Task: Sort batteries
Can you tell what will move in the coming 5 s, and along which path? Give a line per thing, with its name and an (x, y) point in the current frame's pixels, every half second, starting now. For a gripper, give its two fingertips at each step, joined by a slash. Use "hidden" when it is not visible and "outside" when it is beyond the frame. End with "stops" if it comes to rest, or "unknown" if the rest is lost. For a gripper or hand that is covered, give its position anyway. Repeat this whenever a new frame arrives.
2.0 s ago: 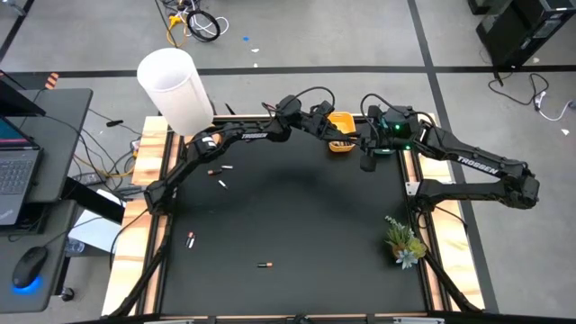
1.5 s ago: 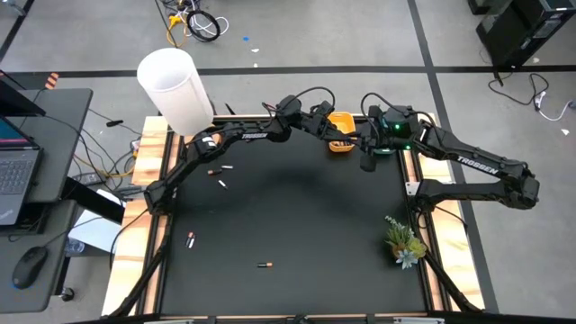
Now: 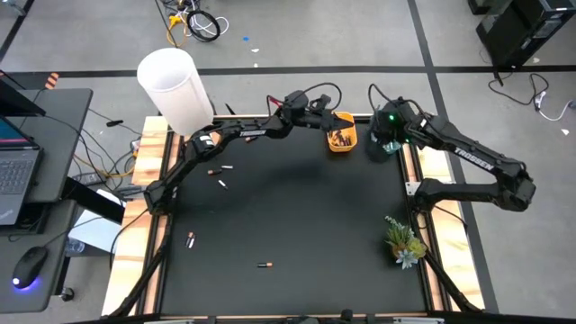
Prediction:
left gripper: (354, 123)/(353, 126) (356, 124)/(355, 127) (355, 122)/(354, 125) (328, 121)/(324, 135) (292, 136)/(289, 154) (269, 145)/(266, 163) (259, 139)/(259, 156) (252, 133)/(257, 148) (250, 133)/(255, 147) stops
right gripper: (373, 133)/(373, 137) (383, 132)/(383, 136) (382, 129)/(383, 139) (364, 122)/(365, 135) (336, 123)/(336, 132) (318, 132)/(317, 138) (312, 142)/(312, 148) (311, 149)/(310, 155) stops

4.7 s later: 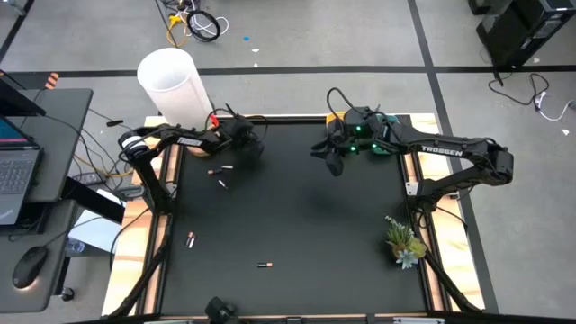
black and copper battery: hidden hidden hidden hidden (288, 160) (300, 154) (303, 154) (307, 155) (312, 156) hidden hidden
left gripper: (249, 134)/(254, 145) (250, 136)/(253, 143) (257, 142)/(258, 146) (272, 154)/(272, 159) (288, 158)/(287, 163) (300, 153)/(299, 157) (303, 153)/(302, 157) (302, 152)/(301, 156) (301, 151)/(301, 155) (301, 148)/(301, 152) (262, 145)/(260, 158)
right gripper: (311, 148)/(310, 154) (310, 149)/(309, 156) (310, 152)/(309, 160) (310, 159)/(309, 169) (312, 158)/(312, 170) (308, 148)/(311, 162) (301, 148)/(303, 159) (304, 153)/(305, 157) (319, 148)/(320, 151) (346, 129)/(347, 132) (335, 118)/(336, 129)

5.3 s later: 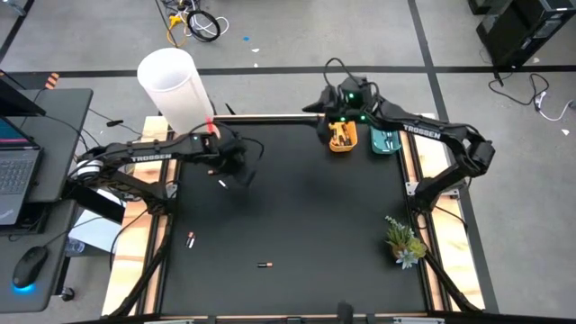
slim silver battery: hidden hidden hidden (227, 167) (227, 167) (227, 170) (240, 184) (251, 194) hidden hidden hidden
black and copper battery: (215, 172) (215, 172) (215, 172) (215, 172) (215, 172) (213, 176) (209, 183) (206, 188) hidden hidden hidden
left gripper: (239, 157)/(236, 171) (233, 160)/(230, 175) (230, 159)/(229, 173) (227, 161)/(226, 173) (229, 163)/(229, 175) (229, 167)/(227, 174) (246, 164)/(244, 171) (254, 169)/(251, 177) (231, 200)/(225, 213) (229, 202)/(223, 217) (236, 196)/(230, 212)
right gripper: (302, 109)/(304, 121) (293, 121)/(292, 133) (290, 136)/(289, 146) (289, 138)/(289, 148) (288, 137)/(289, 147) (288, 136)/(289, 146) (311, 133)/(312, 142) (329, 131)/(329, 139) (323, 134)/(323, 142) (318, 139)/(318, 148) (316, 140)/(316, 148)

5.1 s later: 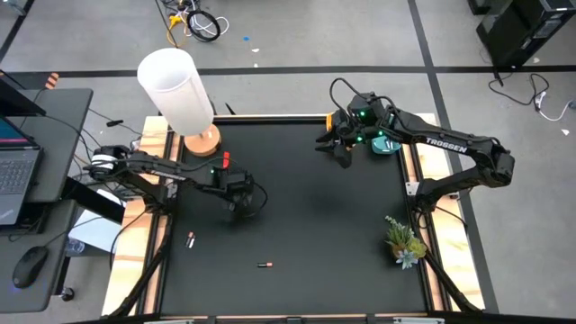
left gripper: (238, 195)/(231, 211) (238, 194)/(232, 208) (242, 193)/(237, 206) (250, 193)/(246, 203) (267, 183)/(263, 193) (267, 201)/(263, 212) (264, 203)/(262, 210) (251, 203)/(250, 206) (240, 196)/(239, 200) (235, 188)/(234, 191) (237, 188)/(236, 191)
right gripper: (315, 140)/(315, 148) (315, 140)/(315, 148) (315, 137)/(315, 145) (314, 121)/(313, 131) (319, 132)/(318, 141) (320, 133)/(319, 142) (308, 147)/(308, 156) (280, 181)/(281, 190) (258, 201)/(259, 212) (246, 206)/(247, 219) (247, 207)/(247, 216)

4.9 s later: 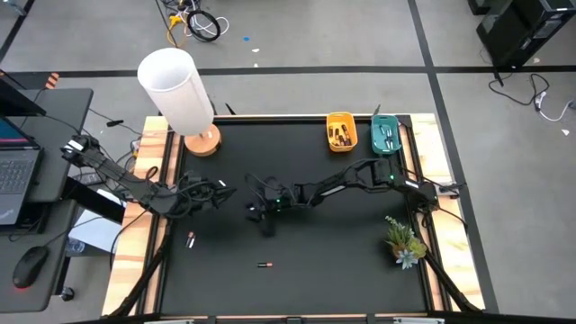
left gripper: (237, 188)/(236, 191) (237, 189)/(236, 192) (237, 189)/(237, 192) (248, 191)/(248, 195) (247, 185)/(246, 195) (251, 175)/(249, 188) (258, 171)/(257, 184) (248, 164)/(244, 181) (246, 186)/(239, 204) (254, 228)/(244, 246) (260, 260)/(250, 278)
right gripper: (246, 206)/(247, 217) (250, 209)/(251, 212) (253, 208)/(254, 212) (262, 179)/(263, 183) (298, 132)/(299, 135) (344, 121)/(345, 124) (374, 126)/(375, 131) (357, 115)/(358, 125) (316, 140)/(316, 148) (306, 185)/(307, 191) (308, 199)/(309, 207)

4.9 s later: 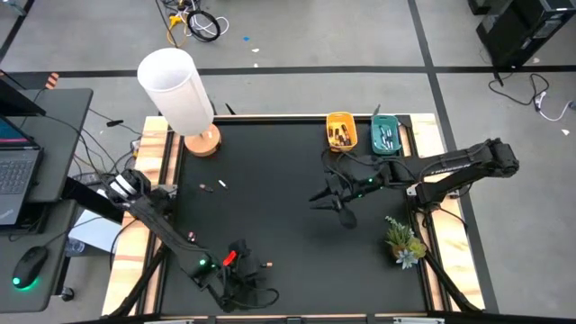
black and copper battery: (265, 265) (265, 265) (265, 265) (265, 265) (270, 255) (276, 245) (281, 237) hidden hidden hidden hidden
left gripper: (259, 260)/(249, 278) (264, 258)/(255, 275) (265, 257)/(260, 273) (268, 257)/(265, 270) (273, 249)/(270, 259) (278, 241)/(276, 249) (288, 220)/(287, 226) (316, 148)/(315, 152) (333, 131)/(332, 135) (341, 128)/(340, 131) (344, 129)/(342, 133)
right gripper: (309, 200)/(310, 208) (306, 194)/(309, 205) (306, 193)/(308, 204) (306, 193)/(308, 204) (307, 184)/(308, 195) (309, 175)/(309, 185) (311, 162)/(311, 172) (318, 136)/(315, 146) (316, 135)/(313, 145) (312, 134)/(310, 143) (318, 135)/(314, 143)

